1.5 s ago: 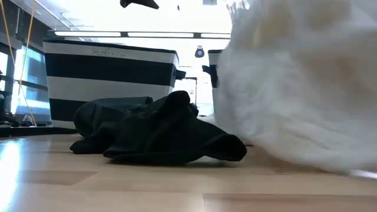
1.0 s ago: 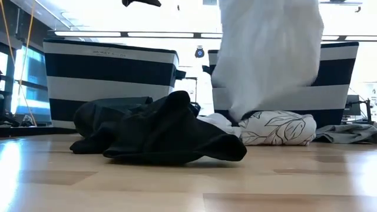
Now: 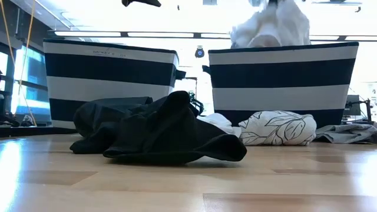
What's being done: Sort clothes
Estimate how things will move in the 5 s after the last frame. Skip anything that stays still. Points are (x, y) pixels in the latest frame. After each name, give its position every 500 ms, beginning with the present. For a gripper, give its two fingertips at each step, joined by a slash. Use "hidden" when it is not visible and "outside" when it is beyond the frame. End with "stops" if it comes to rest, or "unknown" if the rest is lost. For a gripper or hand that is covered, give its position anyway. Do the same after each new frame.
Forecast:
robot's right gripper: (267, 23)/(268, 24) (296, 101)/(297, 101) (286, 61)/(294, 60) (248, 59)/(255, 67) (270, 87)/(278, 85) (269, 58)/(276, 58) (257, 90)/(264, 92) (250, 49)/(256, 52) (270, 12)/(270, 24) (280, 92)/(275, 97) (295, 158)/(286, 151)

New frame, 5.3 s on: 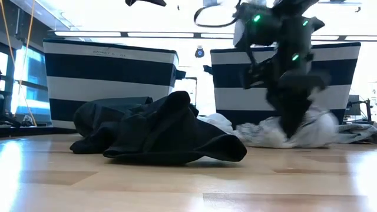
leaf-print white cloth: (290, 130) (258, 39) (261, 44) hidden hidden hidden hidden hidden hidden hidden hidden
black cloth: (163, 134) (163, 134) (163, 134) (163, 134) (163, 134) (163, 134) (163, 134) (157, 136) (135, 122) (153, 5) hidden
robot's left gripper: (166, 2)/outside outside outside outside outside outside (121, 34)/(107, 15) (193, 106)/(177, 102) (155, 114)/(154, 114) outside (132, 55)/(132, 55)
robot's right gripper: (299, 140)/(297, 139) (247, 1)/(247, 3) (255, 34)/(257, 35) (267, 97)/(268, 97) (260, 85)/(267, 85) (261, 25)/(268, 31) (235, 9)/(241, 24) outside/(241, 19) outside/(250, 15) outside/(245, 16) outside/(243, 12)

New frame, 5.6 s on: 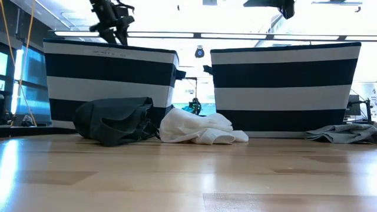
dark grey garment: (115, 121) (115, 121) (115, 121) (115, 121) (115, 121) (115, 122) (115, 127) (131, 94) (159, 30) (138, 43) (117, 65)
plain white towel: (200, 128) (200, 128) (200, 128) (200, 128) (200, 128) (200, 128) (200, 128) (208, 128) (227, 129) (231, 130) (231, 130)
robot's left gripper: (119, 51)/(127, 50) (104, 100)/(108, 101) (123, 34)/(125, 33) (102, 36)/(100, 34) (125, 81)/(121, 80) (138, 101)/(135, 102) (127, 141)/(123, 146) (155, 52)/(155, 51) outside (132, 12)/(132, 12) (105, 79)/(105, 80)
robot's right gripper: outside/(245, 7) outside/(245, 8) outside/(246, 10) (238, 1)/(245, 16) stops

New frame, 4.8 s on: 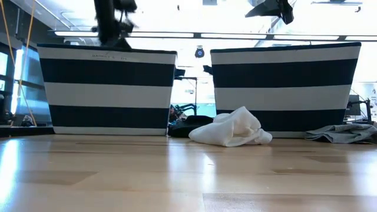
dark grey garment: (118, 62) (115, 70) (111, 78) hidden hidden hidden hidden hidden hidden hidden hidden
plain white towel: (231, 130) (231, 130) (231, 130) (231, 130) (231, 130) (231, 130) (231, 130) (229, 133) (207, 49) hidden hidden
striped basket with writing: (108, 90) (108, 90) (108, 90) (106, 88) (103, 87) (101, 85) stops
robot's left gripper: (111, 62)/(111, 62) (107, 86)/(111, 87) (122, 37)/(122, 33) (118, 70)/(117, 69) (106, 57)/(106, 57) (106, 35)/(107, 29) outside outside outside outside outside
robot's right gripper: (238, 1)/(245, 18) outside/(245, 18) (238, 1)/(245, 18) (238, 1)/(245, 18) (238, 1)/(245, 18) outside/(244, 16) (241, 76)/(242, 83) (249, 153)/(253, 153) (216, 13)/(216, 14) (270, 28)/(270, 28) (292, 103)/(297, 102)

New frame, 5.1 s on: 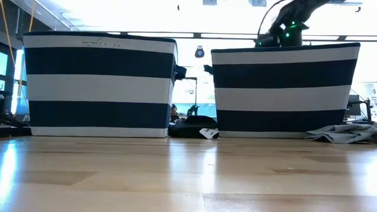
light grey cloth: (343, 134) (343, 134) (343, 134) (343, 134) (338, 133) (290, 88) (242, 29) hidden hidden hidden hidden
robot's right gripper: (301, 103)/(308, 101) (290, 52)/(299, 52) (291, 29)/(295, 37) (347, 110)/(366, 105) (338, 145)/(356, 144) (295, 79)/(295, 80) (249, 17)/(249, 17) (242, 70)/(247, 72) (226, 5)/(230, 11) (224, 74)/(233, 83) (198, 121)/(210, 119)

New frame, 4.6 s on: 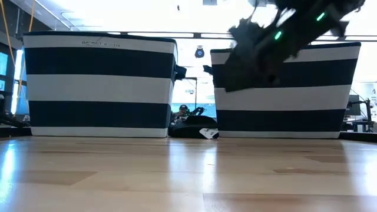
black cloth with white tag: (194, 128) (194, 128) (195, 124) (200, 95) (193, 6) (206, 6) (155, 12) hidden hidden hidden hidden
robot's left gripper: outside outside outside outside outside outside outside (110, 42)/(115, 43) (123, 24)/(122, 13) (100, 55)/(100, 54) (93, 40)/(93, 38)
robot's right gripper: (218, 88)/(228, 94) (190, 123)/(201, 121) (200, 148)/(203, 147) (210, 77)/(211, 77) outside outside outside outside outside outside/(237, 6) (240, 36)/(243, 41)

